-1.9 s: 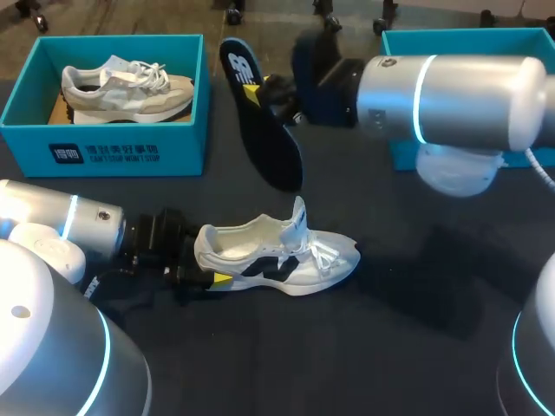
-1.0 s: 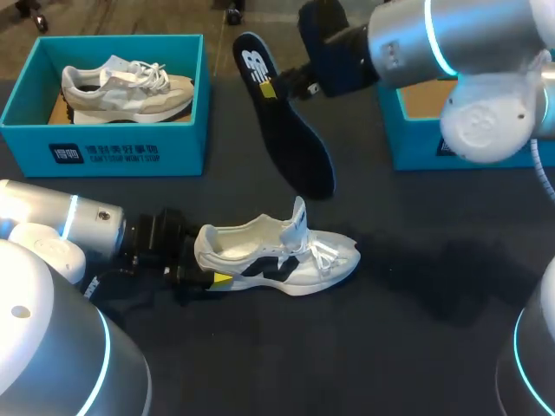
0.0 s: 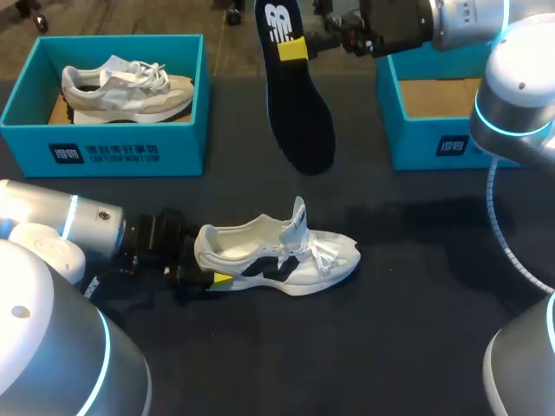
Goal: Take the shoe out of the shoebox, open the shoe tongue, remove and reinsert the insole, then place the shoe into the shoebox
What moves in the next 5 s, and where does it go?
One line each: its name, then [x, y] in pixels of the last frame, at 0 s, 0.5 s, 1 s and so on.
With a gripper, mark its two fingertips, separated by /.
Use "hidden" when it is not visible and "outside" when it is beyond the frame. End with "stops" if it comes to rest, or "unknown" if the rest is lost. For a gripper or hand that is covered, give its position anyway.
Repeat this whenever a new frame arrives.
black and blue insole: [295, 88] [285, 93] [296, 98] [314, 101] [318, 104] [317, 119] [316, 133] [319, 142] [323, 149] [327, 155] [327, 155]
robot's left gripper: [231, 246]/[230, 277] [231, 246]/[230, 277] [231, 246]/[230, 277] [231, 246]/[230, 277] [231, 246]/[230, 277] [231, 246]/[230, 277] [231, 246]/[230, 277] [231, 246]/[230, 277] [228, 243]/[228, 280] [222, 237]/[220, 274] [215, 230]/[212, 268]
robot's right gripper: [279, 54]/[279, 53] [272, 56]/[272, 55] [282, 56]/[282, 56] [303, 61]/[303, 61] [305, 59]/[305, 59] [294, 61]/[294, 62] [298, 76]/[298, 77] [313, 95]/[313, 96] [316, 101]/[316, 102] stops

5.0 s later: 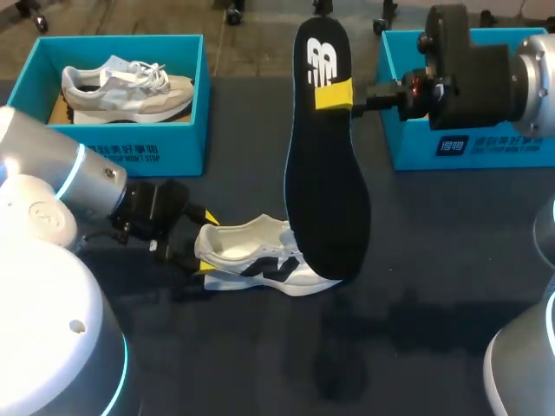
white sneaker with black logo: [277, 257] [277, 257] [277, 257] [277, 257] [277, 257] [277, 257] [277, 257] [276, 256] [272, 255] [268, 254] [264, 254]
robot's left gripper: [215, 230]/[212, 268] [216, 224]/[210, 261] [217, 221]/[207, 255] [211, 209]/[206, 245] [212, 205]/[207, 241] [235, 199]/[233, 236] [256, 197]/[256, 231] [265, 219]/[264, 240] [266, 241]/[265, 242] [261, 239]/[261, 239] [266, 239]/[266, 239]

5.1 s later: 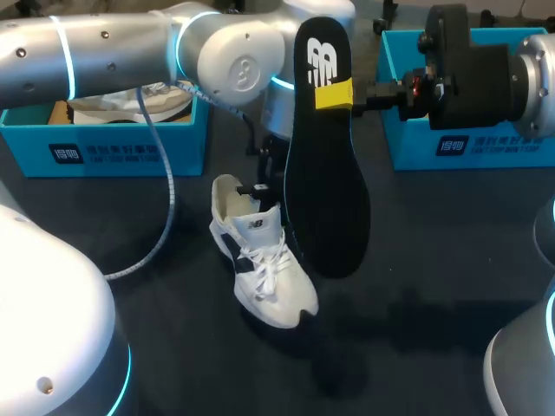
white sneaker with black logo: [263, 254] [251, 256] [264, 260] [285, 257] [293, 259] stops
black and blue insole: [327, 155] [327, 155] [327, 155] [327, 155] [327, 155] [327, 155] [330, 154] [347, 150] [364, 146] [366, 143] [359, 141]
robot's left gripper: [267, 240]/[266, 240] [264, 241]/[264, 241] [273, 245]/[272, 245] [293, 236]/[293, 236] [303, 248]/[303, 248] [321, 250]/[298, 247] [338, 225]/[293, 223] [333, 200]/[286, 203] [308, 178]/[259, 183] [287, 174]/[239, 181] [267, 167]/[223, 182]
robot's right gripper: [316, 101]/[316, 102] [316, 101]/[316, 102] [316, 101]/[316, 102] [315, 101]/[315, 102] [315, 101]/[315, 102] [315, 101]/[315, 102] [317, 98]/[317, 99] [340, 77]/[341, 78] [373, 82]/[373, 83] [381, 98]/[381, 100] [371, 89]/[371, 91]

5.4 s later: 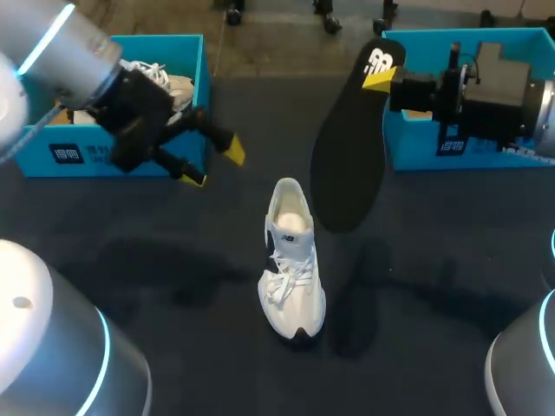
black and blue insole: [354, 140] [349, 151] [337, 141] [314, 143] [300, 143] [291, 142] [282, 141] [279, 140] [273, 139] [261, 138] [254, 134]
robot's left gripper: [241, 161]/[206, 181] [221, 160]/[197, 185] [220, 161]/[197, 187] [225, 142]/[206, 174] [238, 125]/[227, 163] [257, 119]/[256, 158] [281, 119]/[282, 144] [291, 127]/[291, 129] [286, 128]/[286, 130] [271, 127]/[272, 128] [260, 126]/[260, 127]
robot's right gripper: [365, 85]/[365, 87] [358, 99]/[358, 101] [341, 93]/[341, 95] [317, 94]/[317, 95] [303, 100]/[303, 101] [291, 99]/[291, 100] [283, 98]/[283, 99] [283, 101]/[283, 102] [290, 84]/[294, 112] [307, 93]/[314, 135] [335, 98]/[338, 138]

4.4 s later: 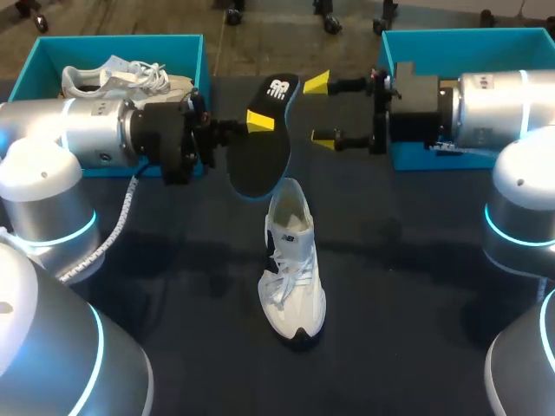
black and blue insole: [262, 139] [255, 135] [248, 130] [243, 118] [239, 100] [239, 95] [243, 109] [250, 128] [263, 144] [276, 160] [281, 165]
robot's left gripper: [273, 127]/[274, 129] [260, 126]/[260, 128] [261, 123]/[261, 125] [255, 121]/[254, 123] [251, 107]/[251, 108] [251, 101]/[251, 102] [254, 112]/[253, 113] [257, 125]/[257, 125] [271, 140]/[271, 139] [283, 146]/[283, 146] [287, 149]/[287, 148]
robot's right gripper: [304, 91]/[312, 134] [332, 97]/[336, 138] [340, 103]/[343, 143] [341, 103]/[343, 143] [340, 103]/[343, 143] [340, 103]/[343, 143] [341, 103]/[343, 143] [341, 103]/[343, 143] [336, 107]/[343, 147] [318, 96]/[336, 136] [302, 84]/[333, 125]

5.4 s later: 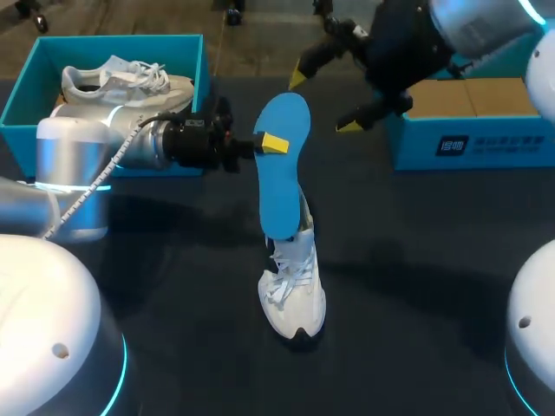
robot's right gripper: [293, 87]/[335, 125] [272, 97]/[326, 125] [254, 101]/[312, 119] [245, 107]/[304, 118] [241, 105]/[300, 115] [241, 105]/[300, 117] [262, 109]/[321, 124] [283, 113]/[338, 132] [294, 119]/[344, 141] [302, 126]/[342, 154] [317, 141]/[345, 171]

